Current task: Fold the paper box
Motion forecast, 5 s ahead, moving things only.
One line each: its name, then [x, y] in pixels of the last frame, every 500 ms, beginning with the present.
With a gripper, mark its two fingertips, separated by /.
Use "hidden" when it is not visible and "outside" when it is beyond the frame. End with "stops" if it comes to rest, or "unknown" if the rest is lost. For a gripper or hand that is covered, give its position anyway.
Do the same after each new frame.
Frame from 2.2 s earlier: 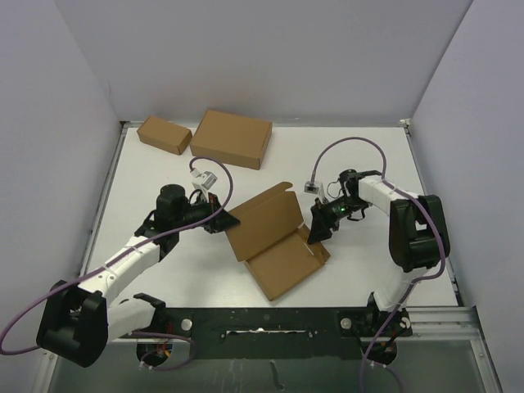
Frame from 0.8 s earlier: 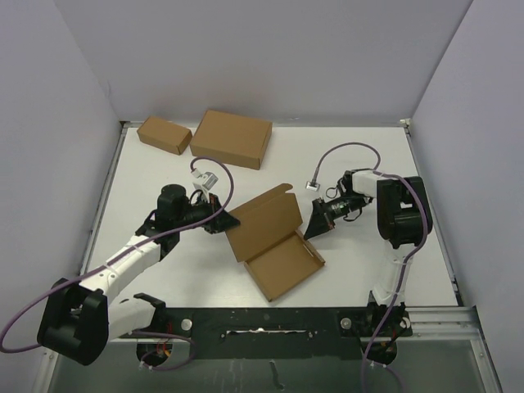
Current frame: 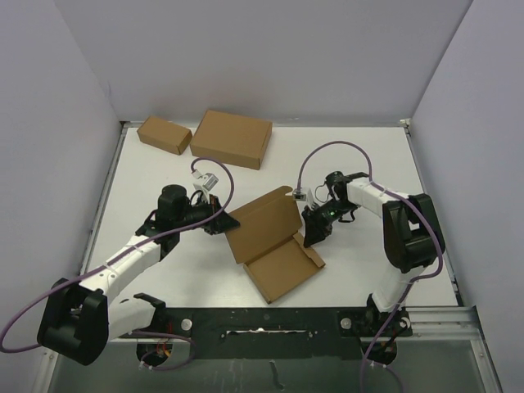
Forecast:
robot's right gripper: [305, 246]/[305, 244] [309, 244]/[309, 243] [310, 246]/[312, 240] [307, 251]/[310, 244] [306, 251]/[307, 246] [306, 250]/[307, 246] [309, 244]/[310, 243] [308, 239]/[309, 237] [308, 237]/[310, 233] [310, 232]/[311, 231] [310, 236]/[314, 230]

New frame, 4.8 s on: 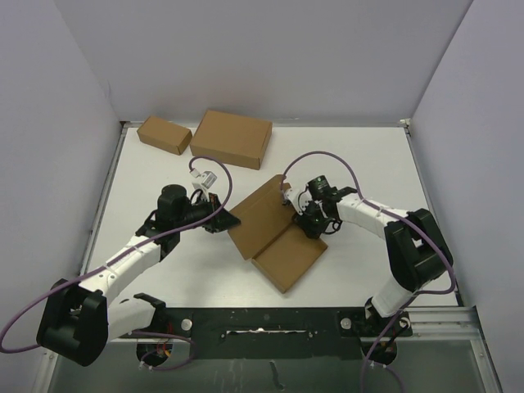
open brown cardboard box: [277, 233] [277, 233] [277, 233] [279, 231] [281, 230] [282, 230] [282, 230] [284, 232] [288, 233] [294, 228] [300, 228]
robot's left gripper: [239, 220]/[240, 220] [239, 220]/[240, 220] [240, 220]/[240, 220] [244, 219]/[244, 220] [244, 219]/[245, 219] [245, 219]/[245, 219] [245, 218]/[245, 219] [246, 219]/[246, 219] [250, 218]/[251, 218] [255, 214]/[255, 214] [264, 212]/[264, 213]
robot's right gripper: [309, 235]/[313, 229] [314, 240]/[316, 234] [316, 237]/[317, 235] [315, 235]/[318, 231] [314, 229]/[318, 224] [315, 228]/[317, 225] [316, 230]/[323, 220] [325, 225]/[334, 206] [321, 213]/[329, 189] [322, 213]/[330, 192] [322, 208]/[324, 195]

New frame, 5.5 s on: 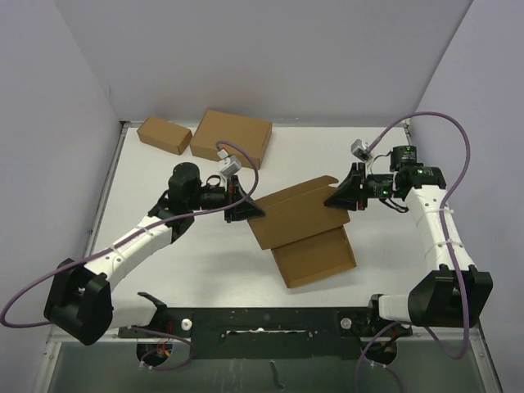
open brown cardboard box: [305, 230] [313, 220] [334, 201] [346, 197] [350, 200] [351, 201] [351, 201] [344, 206] [333, 211] [323, 216] [313, 220]
small red block: hidden hidden [288, 218] [288, 218] [288, 218] [288, 218] [282, 218] [266, 226] [275, 235] [294, 244] [309, 252]
robot's left gripper: [265, 211]/[265, 212] [254, 197]/[259, 203] [239, 208]/[249, 210] [262, 218]/[274, 215] [274, 220]/[291, 216] [275, 219]/[294, 216] [275, 218]/[285, 218] [263, 223]/[271, 223] [269, 224]/[276, 225] [304, 240]/[310, 242] [306, 243]/[315, 247]
robot's right gripper: [324, 202]/[325, 200] [337, 196]/[337, 195] [361, 178]/[361, 177] [373, 177]/[374, 177] [377, 180]/[378, 180] [378, 182]/[379, 182] [378, 182]/[379, 182] [375, 185]/[376, 185] [348, 199]/[349, 199] [342, 198]/[342, 198] [340, 199]/[341, 199]

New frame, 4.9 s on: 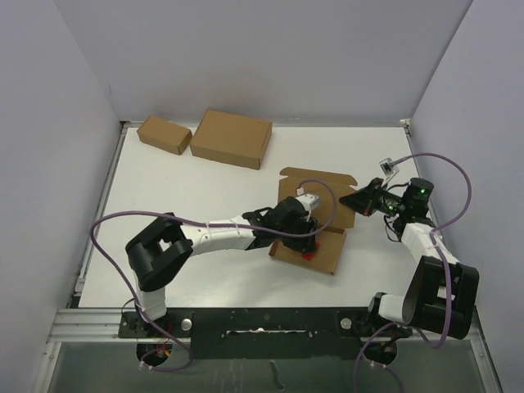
open brown cardboard box: [314, 219] [307, 221] [299, 222] [296, 224] [296, 226] [296, 228] [289, 226] [282, 223] [280, 228] [281, 222] [283, 212]
small red block: [310, 251] [296, 254] [280, 257] [272, 260] [273, 262] [272, 264] [265, 261] [257, 259] [257, 263] [259, 257] [265, 245]
robot's left gripper: [306, 244]/[315, 248] [300, 238]/[311, 244] [234, 205]/[257, 212] [236, 208]/[250, 211] [250, 206]/[256, 207] [256, 205]/[257, 206] [252, 205]/[253, 205] [246, 200]/[247, 200] [246, 201]/[246, 202] [244, 200]/[245, 200] [246, 189]/[247, 189]
robot's right gripper: [340, 199]/[341, 198] [338, 201]/[338, 200] [323, 199]/[323, 198] [316, 200]/[317, 199] [316, 202]/[317, 201] [315, 203]/[316, 202] [318, 207]/[322, 197] [325, 206]/[332, 193] [314, 208]/[320, 198] [313, 204]/[313, 203] [310, 185]/[311, 184]

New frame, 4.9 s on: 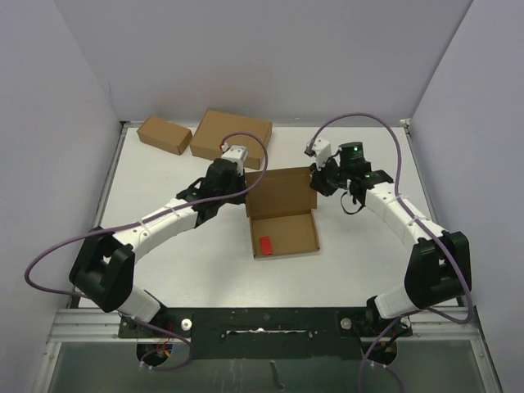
open brown cardboard box: [282, 212] [283, 207] [282, 196] [282, 184] [282, 188] [282, 195] [281, 198] [281, 200] [281, 202] [273, 203] [264, 204]
small red block: [265, 246] [264, 239] [264, 226] [263, 213] [262, 214] [262, 219] [261, 220] [260, 221] [260, 222] [252, 222] [244, 223]
robot's left gripper: [246, 191]/[247, 191] [252, 188]/[253, 188] [252, 185]/[253, 185] [250, 161]/[251, 161] [250, 173]/[251, 173] [251, 175]/[252, 175] [252, 177]/[253, 177] [252, 179]/[253, 179] [252, 181]/[253, 181] [247, 186]/[248, 186] [229, 190]/[230, 190]
robot's right gripper: [311, 185]/[312, 184] [312, 183]/[314, 183] [313, 185]/[315, 185] [311, 160]/[312, 159] [310, 173]/[311, 172] [311, 176]/[312, 176] [311, 181]/[314, 180] [311, 185]/[313, 184] [310, 187]/[313, 186] [305, 190]/[308, 189] [286, 184]/[289, 183]

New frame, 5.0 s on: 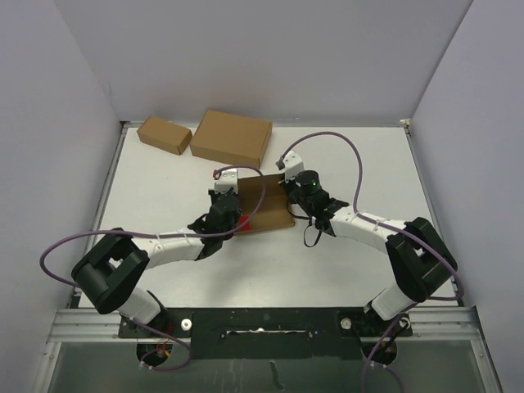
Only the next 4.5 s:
open brown cardboard box: [264, 204] [265, 207] [267, 210] [270, 213] [272, 215] stops
small red block: [243, 223] [244, 223] [247, 223] [249, 223] [250, 223] stops
robot's left gripper: [228, 190]/[229, 190] [226, 198]/[227, 198] [230, 203]/[231, 204] [234, 205]/[236, 205] [237, 206]/[238, 207] [237, 207]/[238, 207] [239, 207]/[240, 207] stops
robot's right gripper: [285, 184]/[288, 182] [282, 195]/[285, 193] [284, 205]/[289, 201] [290, 208]/[298, 200] [300, 214]/[312, 202] [309, 230]/[315, 209] [293, 225]/[293, 200] [289, 207]/[289, 193] [289, 202]/[289, 196] [290, 204]/[290, 202]

